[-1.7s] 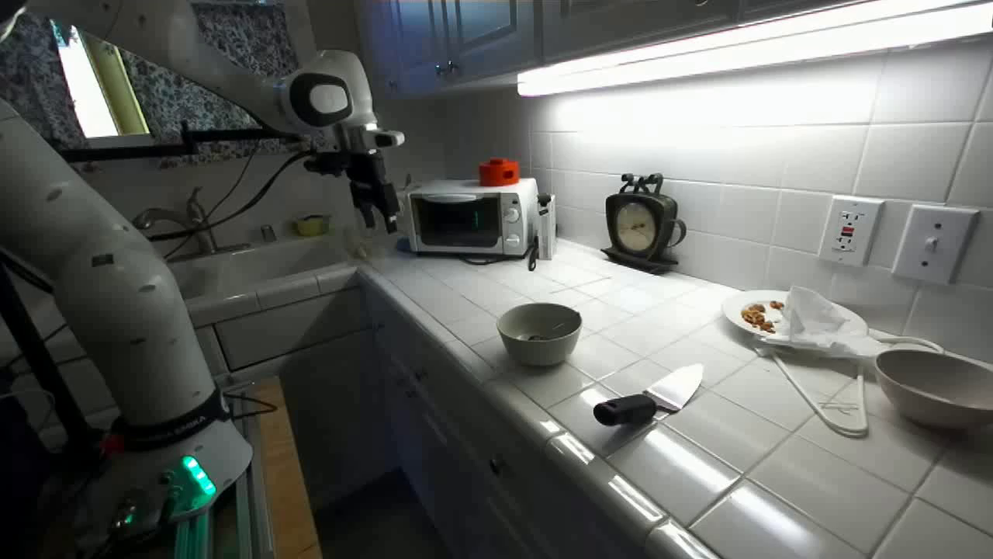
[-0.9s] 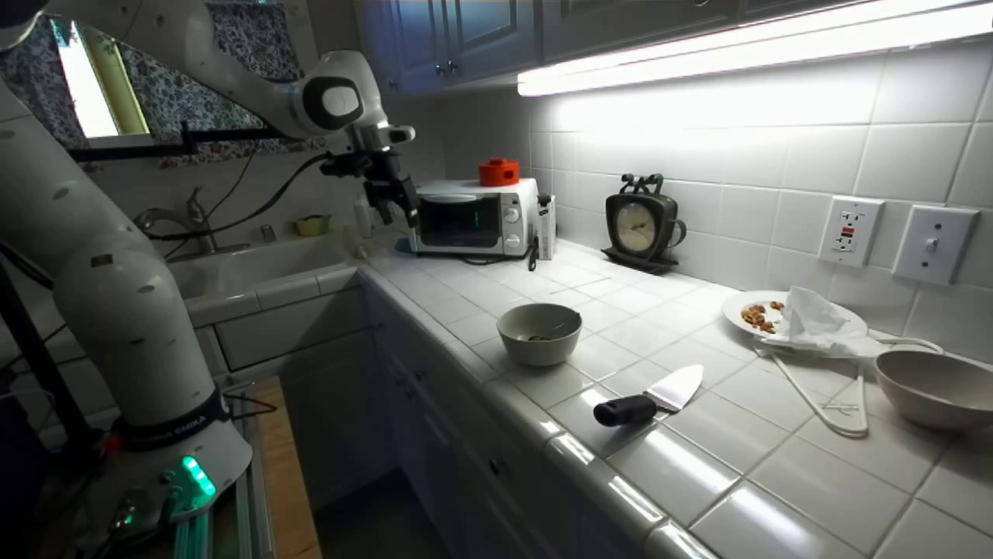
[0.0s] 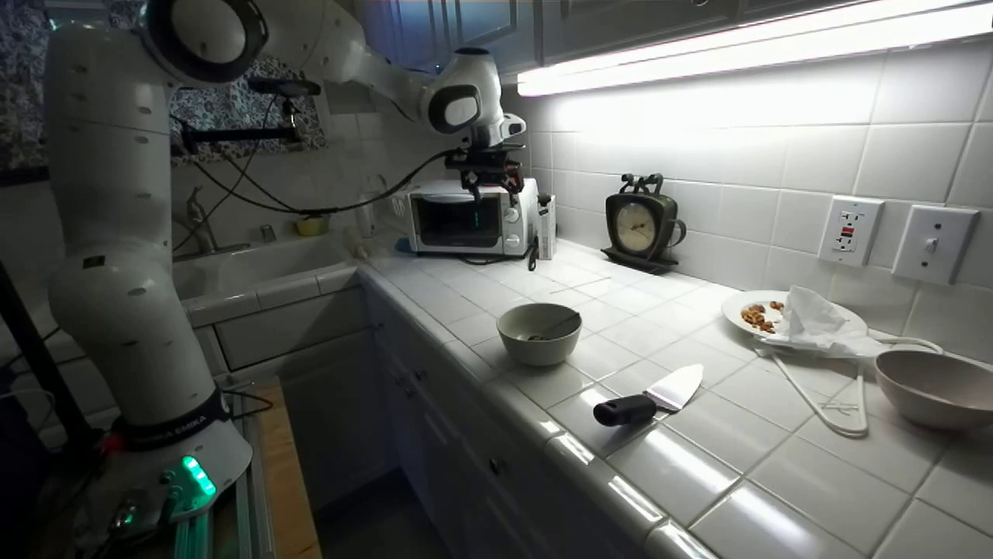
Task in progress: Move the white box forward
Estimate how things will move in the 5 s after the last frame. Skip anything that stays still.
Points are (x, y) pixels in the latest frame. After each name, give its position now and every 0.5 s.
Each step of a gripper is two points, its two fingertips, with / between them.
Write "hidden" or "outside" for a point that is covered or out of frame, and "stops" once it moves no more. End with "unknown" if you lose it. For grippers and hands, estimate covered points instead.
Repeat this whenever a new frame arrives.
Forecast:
gripper: (512, 205)/(480, 204) (523, 205)/(491, 204) (545, 207)/(512, 208) (550, 209)/(518, 211) (557, 203)/(526, 207) (565, 205)/(534, 208) (563, 213)/(533, 214) (556, 217)/(541, 218) (551, 218)/(547, 218) (561, 211)/(559, 211) (563, 204)/(562, 204)

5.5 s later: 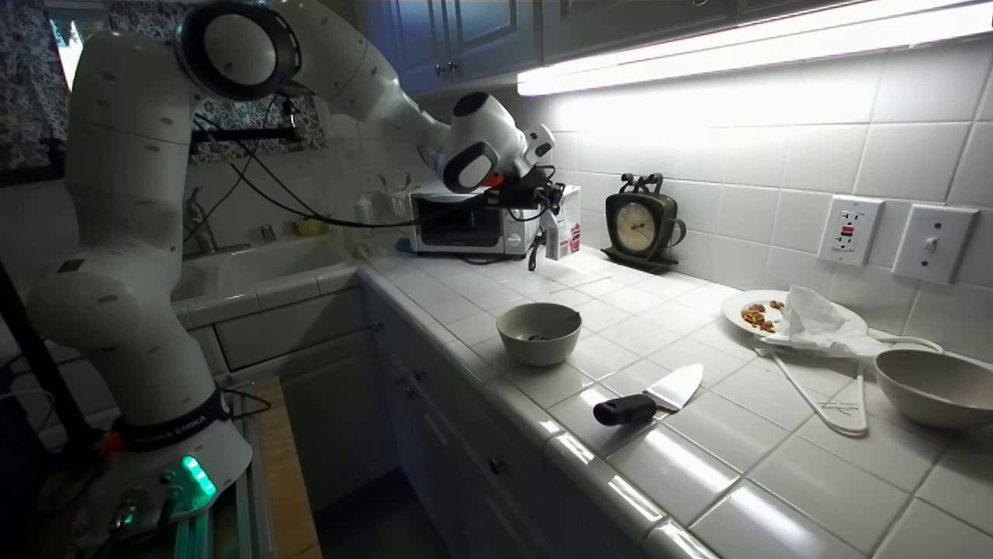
white box with red label: (562, 222) (531, 237) (493, 262) (478, 263) (479, 273) stops
gripper: (557, 211)/(556, 211) (524, 224)/(522, 224) (479, 250)/(478, 250) (464, 248)/(463, 248) (467, 254)/(463, 252) (476, 248)/(461, 244) (473, 249)/(448, 247) (477, 197)/(446, 203) (503, 178)/(465, 191) (523, 208)/(479, 217) (525, 232)/(481, 238)

